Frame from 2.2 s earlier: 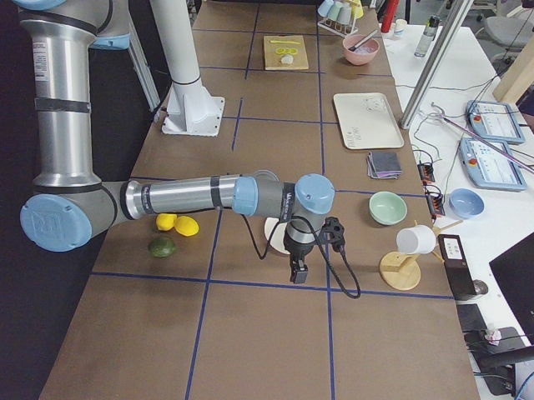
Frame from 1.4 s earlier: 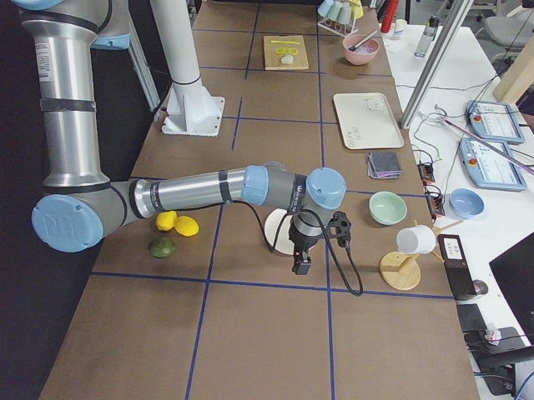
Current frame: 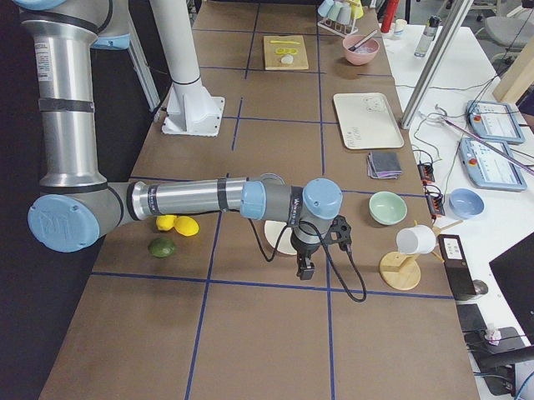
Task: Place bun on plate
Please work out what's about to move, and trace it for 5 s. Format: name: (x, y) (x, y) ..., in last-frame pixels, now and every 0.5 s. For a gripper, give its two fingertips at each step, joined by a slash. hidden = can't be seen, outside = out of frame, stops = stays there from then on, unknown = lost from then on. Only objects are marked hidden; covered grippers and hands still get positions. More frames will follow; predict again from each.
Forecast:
round cream plate: (291, 231) (291, 231) (291, 231) (291, 231) (291, 231) (291, 231) (292, 230) (293, 228) (295, 227) (298, 184) (301, 139)
right gripper: (305, 279)/(307, 274) (305, 275)/(306, 270) (304, 271)/(305, 266) (301, 269)/(302, 264) (297, 268)/(298, 263) (292, 267)/(293, 262) (290, 265)/(291, 260) (291, 262)/(292, 257) (293, 258)/(294, 254) (294, 209)/(295, 206) (296, 159)/(296, 155)

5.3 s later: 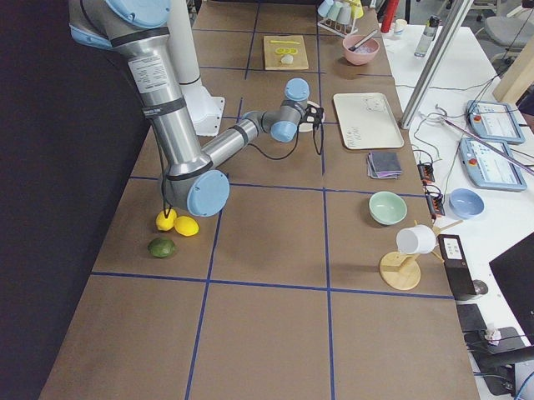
round cream plate: (303, 116) (297, 116) (291, 117) stops
small white bun: (287, 59) (287, 59) (287, 59) (287, 59) (287, 59) (287, 59) (287, 59) (287, 62) (286, 66) (286, 74) (284, 104)
right gripper: (296, 132)/(297, 129) (292, 132)/(292, 129) (287, 132)/(288, 129) (286, 143)/(287, 139) (290, 163)/(290, 160) (293, 184)/(294, 180) (294, 189)/(295, 185) (293, 190)/(294, 185) stops
left gripper: outside outside outside outside outside (285, 62)/(287, 57) (285, 63)/(287, 58) (285, 65)/(287, 61) (286, 69)/(287, 64) (286, 76)/(287, 72) (284, 107)/(285, 103)

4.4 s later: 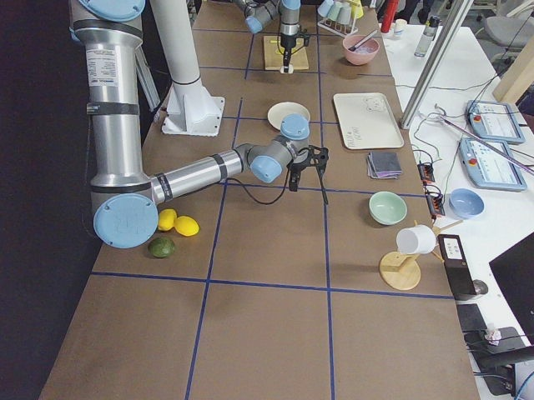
small white bun: (286, 69) (284, 101) (284, 109) stops
right gripper: (293, 191)/(294, 187) (292, 193)/(293, 189) (292, 193)/(292, 189) (291, 194)/(292, 190) (292, 199)/(293, 195) (293, 203)/(294, 199) (291, 226)/(291, 222) (284, 271)/(285, 266) (278, 315)/(278, 310) (285, 309)/(285, 303) (291, 299)/(292, 293)
left gripper: (286, 72)/(287, 68) (284, 103)/(285, 99) (284, 112)/(285, 107) (284, 112)/(285, 107) (287, 91)/(287, 86) (289, 70)/(289, 66) (290, 59)/(290, 55) outside outside outside outside

